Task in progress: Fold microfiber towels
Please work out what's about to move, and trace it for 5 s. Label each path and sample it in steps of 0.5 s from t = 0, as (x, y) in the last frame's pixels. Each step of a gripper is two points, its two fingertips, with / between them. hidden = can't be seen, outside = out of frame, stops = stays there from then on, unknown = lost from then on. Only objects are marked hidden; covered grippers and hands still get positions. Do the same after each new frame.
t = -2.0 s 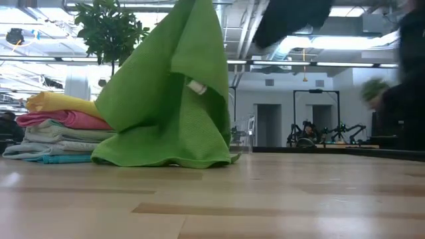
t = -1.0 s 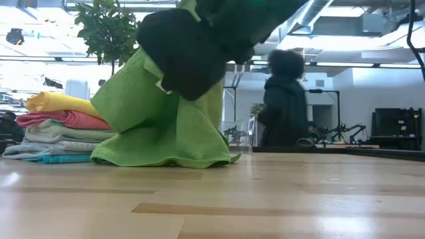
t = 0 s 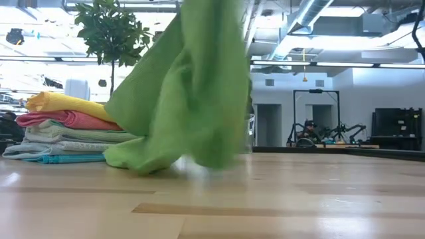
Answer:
green microfiber towel: (186, 90) (249, 80) (244, 145) (244, 145) (245, 145) (242, 145) (232, 144) (232, 144) (232, 144) (231, 144) (250, 109)
robot's left gripper: outside outside (189, 74)/(187, 71) (125, 101)/(129, 95) (114, 159)/(123, 156) (116, 181)/(116, 181) (107, 152)/(107, 152) (105, 153)/(105, 153) (105, 153)/(105, 153) (99, 156)/(99, 156) (135, 11)/(135, 11)
robot's right gripper: outside outside outside outside outside (335, 58)/(341, 60) (339, 101)/(333, 93) (302, 159)/(286, 141) (300, 162)/(283, 144) (280, 133)/(279, 131) outside

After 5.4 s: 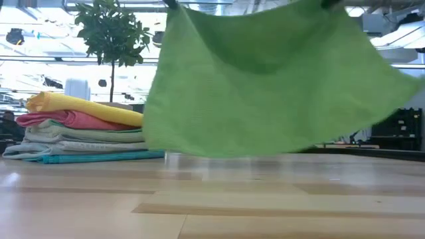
green microfiber towel: (266, 81) (268, 92) (271, 102) (284, 116) (298, 132) (304, 140) (305, 148) (305, 158) (305, 168) (310, 171) (312, 172)
robot's left gripper: (173, 6)/(173, 6) (168, 33)/(168, 33) (97, 68)/(97, 68) (128, 71)/(128, 71) (171, 90)/(171, 90) (175, 105)/(175, 105) (177, 101)/(177, 103) (191, 72)/(188, 69) (186, 123)/(178, 132) (182, 135)/(174, 146) (200, 134)/(197, 141)
robot's right gripper: (322, 5)/(322, 5) (332, 33)/(332, 33) outside outside outside outside outside outside outside outside outside

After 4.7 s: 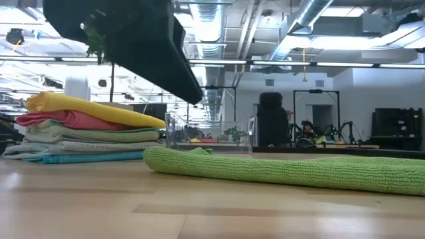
green microfiber towel: (312, 171) (312, 172) (312, 172) (313, 172) (315, 172) (316, 169) (319, 161) (321, 155) (317, 159) (313, 162) (311, 165)
robot's left gripper: (200, 100)/(198, 105) (196, 154)/(193, 164) (196, 167)/(194, 176) (196, 167)/(194, 176) (196, 167)/(194, 176) (196, 167)/(193, 177) (196, 167)/(194, 176) (197, 167)/(194, 176) stops
robot's right gripper: outside outside outside outside outside outside (381, 106)/(377, 106) (326, 104)/(321, 103) (311, 121)/(305, 120) (285, 124)/(276, 119) (338, 96)/(333, 95)

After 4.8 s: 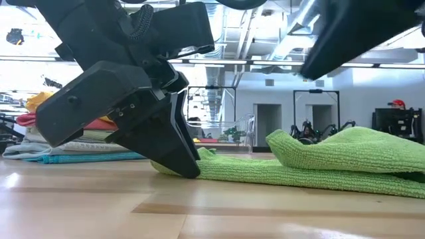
green microfiber towel: (311, 165) (311, 165) (309, 167) (309, 167) (309, 167) (309, 166) (309, 166) (307, 165) (304, 163) (302, 165) (301, 167)
robot's left gripper: (198, 166)/(196, 175) (201, 162)/(199, 171) (221, 100)/(221, 105) (286, 105)/(294, 101) (318, 142)/(332, 145) (308, 159)/(317, 161) (314, 161)/(315, 161) (290, 155)/(290, 155) (284, 133)/(284, 133) (263, 133)/(265, 134) (251, 133)/(258, 138)
robot's right gripper: (305, 79)/(298, 78) (364, 139)/(360, 136) (361, 178)/(357, 171) (362, 179)/(358, 172) (366, 180)/(361, 173) stops

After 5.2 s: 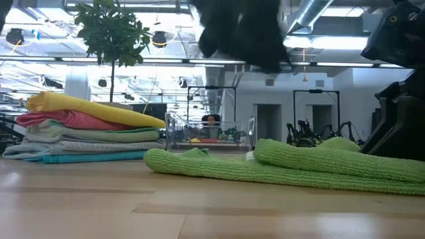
robot's left gripper: (275, 78)/(289, 74) (281, 166)/(282, 166) (270, 169)/(271, 170) (267, 170)/(269, 171) (271, 167)/(273, 168) (267, 108)/(268, 108) (167, 114)/(175, 120) (143, 159)/(155, 163) (166, 86)/(176, 81) (161, 171)/(166, 172) (169, 109)/(176, 107)
robot's right gripper: (368, 182)/(363, 174) (370, 182)/(364, 174) (348, 110)/(348, 109) (372, 147)/(372, 145) (406, 158)/(397, 157) outside/(417, 186) outside/(416, 187) outside/(416, 187) outside/(421, 189) outside/(422, 189) outside/(418, 189)

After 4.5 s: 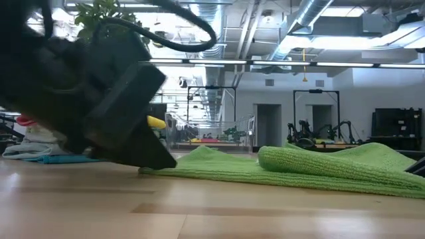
green microfiber towel: (300, 169) (299, 169) (299, 169) (299, 169) (300, 169) (300, 169) (300, 170) (300, 171) (310, 167) (315, 154) (323, 151)
robot's left gripper: (161, 171)/(166, 172) (169, 109)/(176, 107) (130, 152)/(151, 145) (145, 173)/(167, 166) (162, 173)/(168, 172) (167, 173)/(169, 172) (168, 172)/(169, 171) (168, 172)/(169, 171) (196, 129)/(197, 128) (259, 63)/(261, 61) (282, 67)/(284, 64)
robot's right gripper: outside/(422, 189) outside/(418, 189) outside/(417, 188) outside/(417, 188) outside/(417, 187) (366, 98)/(363, 102) (292, 137)/(292, 137) (300, 160)/(297, 158) (348, 155)/(341, 154) (313, 176)/(311, 173) (309, 176)/(307, 173)

